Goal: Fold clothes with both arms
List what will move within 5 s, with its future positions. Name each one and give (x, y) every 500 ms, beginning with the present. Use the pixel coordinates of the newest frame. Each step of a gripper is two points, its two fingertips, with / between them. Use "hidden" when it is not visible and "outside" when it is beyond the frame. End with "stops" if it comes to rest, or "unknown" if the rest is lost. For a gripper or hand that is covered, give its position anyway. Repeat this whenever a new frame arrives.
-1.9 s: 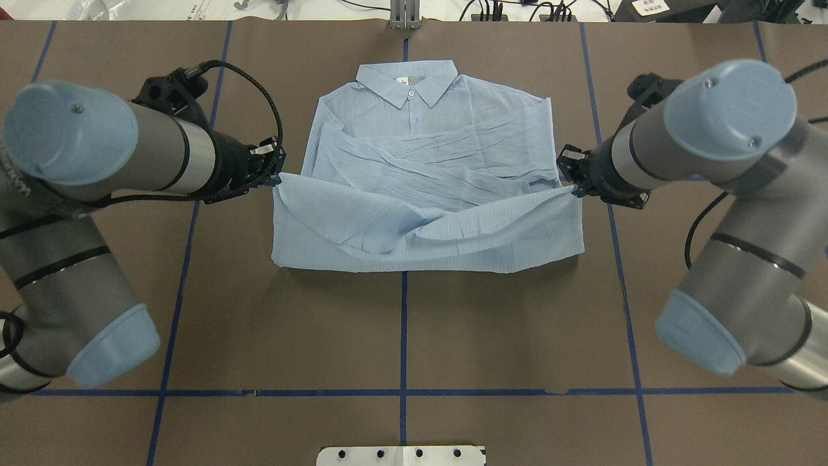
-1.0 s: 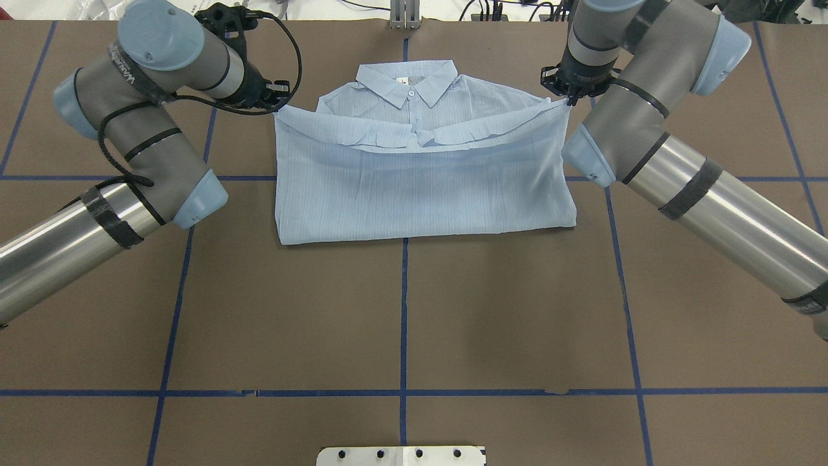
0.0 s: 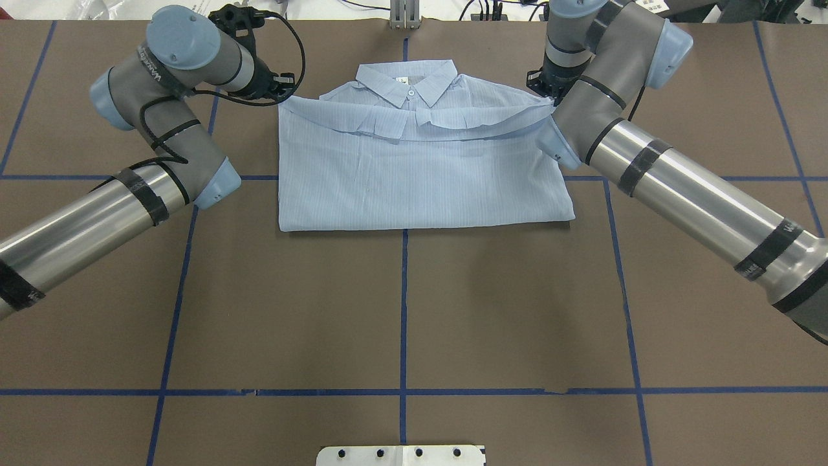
light blue collared shirt: (422, 155) (422, 155) (422, 155) (422, 155) (422, 155) (422, 155) (422, 155) (422, 155) (422, 155) (423, 159) (438, 193)
robot's left gripper: (281, 98)/(281, 98) (276, 97)/(281, 96) (267, 95)/(290, 92) (265, 95)/(288, 91) (261, 97)/(284, 93) (261, 98)/(284, 94) (259, 100)/(282, 96) (258, 101)/(281, 97) (258, 103)/(281, 98) (259, 103)/(282, 98) (270, 126)/(293, 120)
robot's right gripper: (557, 103)/(557, 103) (556, 107)/(556, 107) (536, 105)/(558, 107) (535, 155)/(571, 168) (549, 180)/(580, 200) (548, 177)/(572, 203) (552, 184)/(577, 210) (556, 197)/(582, 222) (557, 206)/(574, 222) (565, 217)/(566, 217) (564, 290)/(564, 290)

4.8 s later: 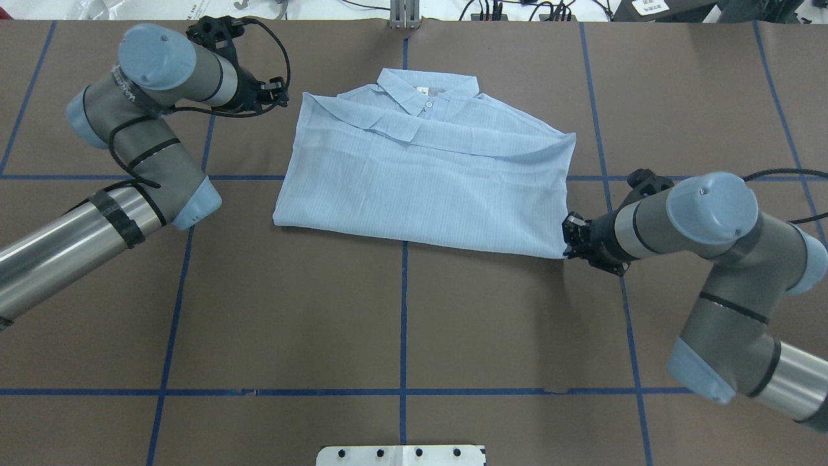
light blue collared shirt: (426, 170) (457, 230) (464, 256) (467, 278) (470, 300) (471, 303) (471, 303) (448, 283) (419, 255) (397, 229) (396, 228)
robot's left gripper: (263, 109)/(286, 104) (275, 160)/(297, 152) (284, 208)/(305, 196) (309, 264)/(332, 248) (316, 275)/(339, 259) (316, 275)/(337, 261) (323, 267)/(331, 262) (319, 223)/(319, 223) (315, 123)/(316, 122) (301, 102)/(311, 97) (258, 129)/(277, 121)
robot's right gripper: (567, 250)/(567, 251) (558, 361)/(558, 362) (551, 460)/(552, 460) (537, 423)/(566, 450) (536, 346)/(579, 393) (536, 339)/(578, 387) (537, 339)/(578, 386) (535, 337)/(577, 384) (534, 317)/(574, 365) (498, 274)/(534, 320) (450, 304)/(499, 327)

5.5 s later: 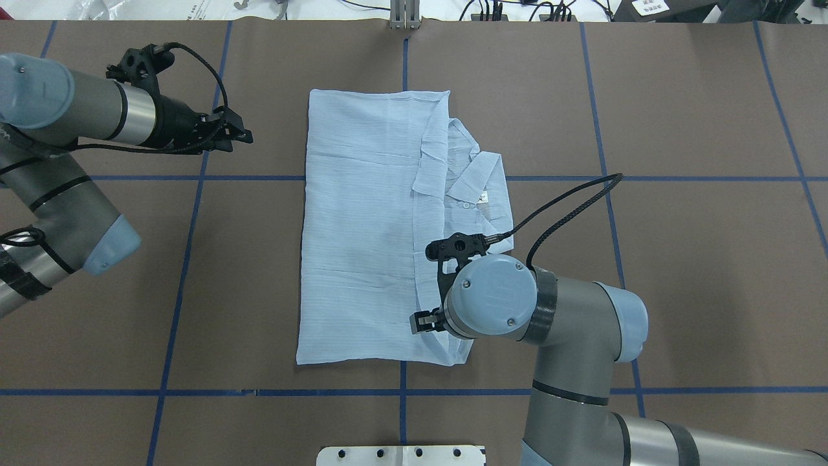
robot's right gripper: (430, 324)/(480, 315) (421, 324)/(467, 304) (433, 326)/(477, 305) (478, 323)/(523, 303) (513, 328)/(559, 309) (473, 333)/(525, 336) (450, 326)/(490, 363) (447, 324)/(474, 367) (446, 329)/(471, 371) (444, 329)/(468, 371) (437, 330)/(461, 370)

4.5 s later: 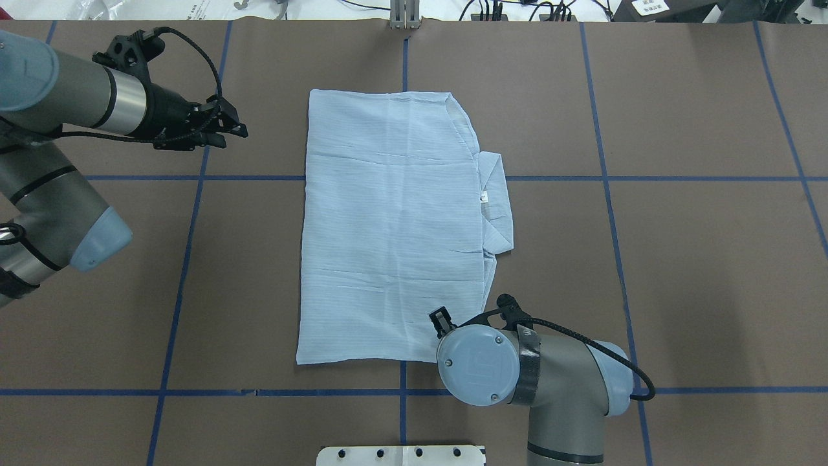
robot's left gripper: (226, 142)/(246, 132) (226, 142)/(246, 132) (226, 142)/(246, 132) (226, 142)/(246, 131) (229, 141)/(249, 129) (270, 222)/(288, 205) (295, 331)/(311, 311) (304, 368)/(321, 350) (311, 376)/(328, 359) stops
robot's right gripper: (443, 329)/(468, 371) (437, 330)/(460, 370) (439, 338)/(454, 365) (443, 344)/(449, 354) (448, 342)/(448, 343) (462, 342)/(463, 343) (463, 349)/(464, 350) stops

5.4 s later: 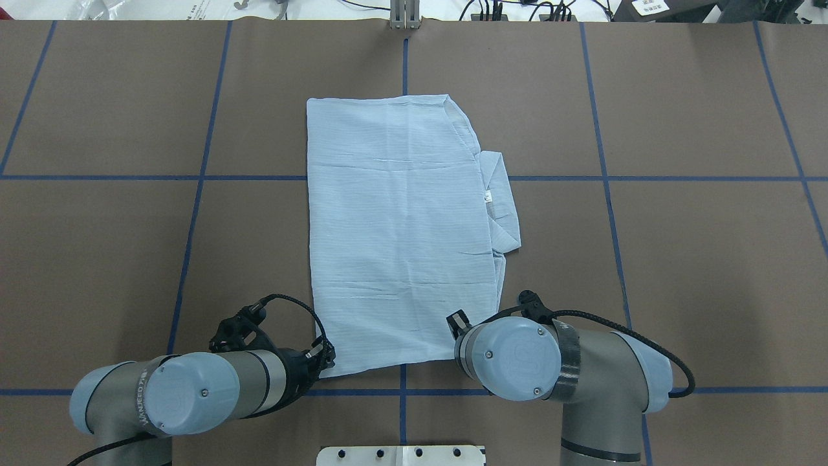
light blue collared shirt: (402, 230) (403, 232) (405, 234) (406, 219) (405, 195) (404, 182) (403, 175) (402, 171) stops
robot's left gripper: (317, 373)/(331, 360) (326, 362)/(326, 362) (331, 360)/(331, 360) (315, 278)/(315, 277) (308, 184)/(309, 184) (300, 126)/(301, 126) (308, 107)/(308, 106) (313, 103)/(313, 103) (305, 99)/(306, 98) (292, 100)/(307, 83) (279, 90)/(297, 73)
robot's right gripper: (466, 350)/(466, 351) (466, 351)/(466, 352) (468, 352)/(468, 353) (474, 302)/(475, 303) (465, 205)/(466, 206) (442, 142)/(442, 143) (433, 116)/(433, 116) (438, 107)/(439, 108) (437, 102)/(438, 102) (432, 81)/(446, 98) (441, 44)/(473, 75)

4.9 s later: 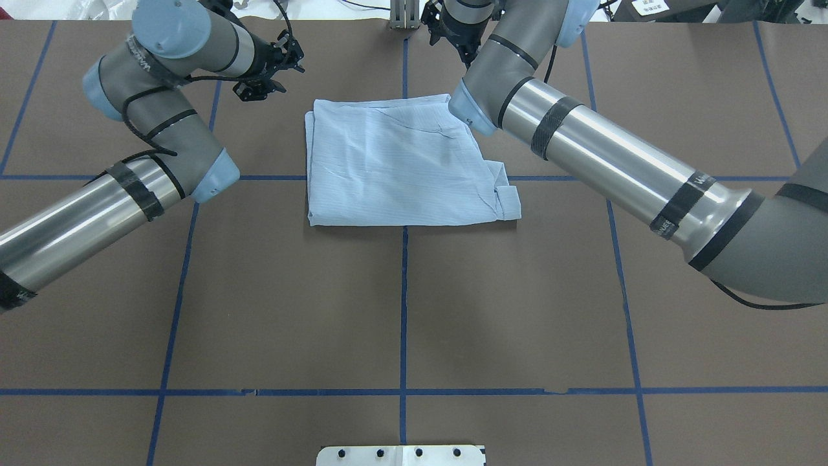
robot's left gripper: (282, 89)/(299, 71) (214, 90)/(238, 84) (79, 76)/(105, 83) outside outside outside outside outside outside outside outside
robot's right gripper: (437, 46)/(469, 78) (527, 54)/(569, 78) (664, 74)/(713, 84) (812, 109)/outside outside outside outside outside outside outside outside

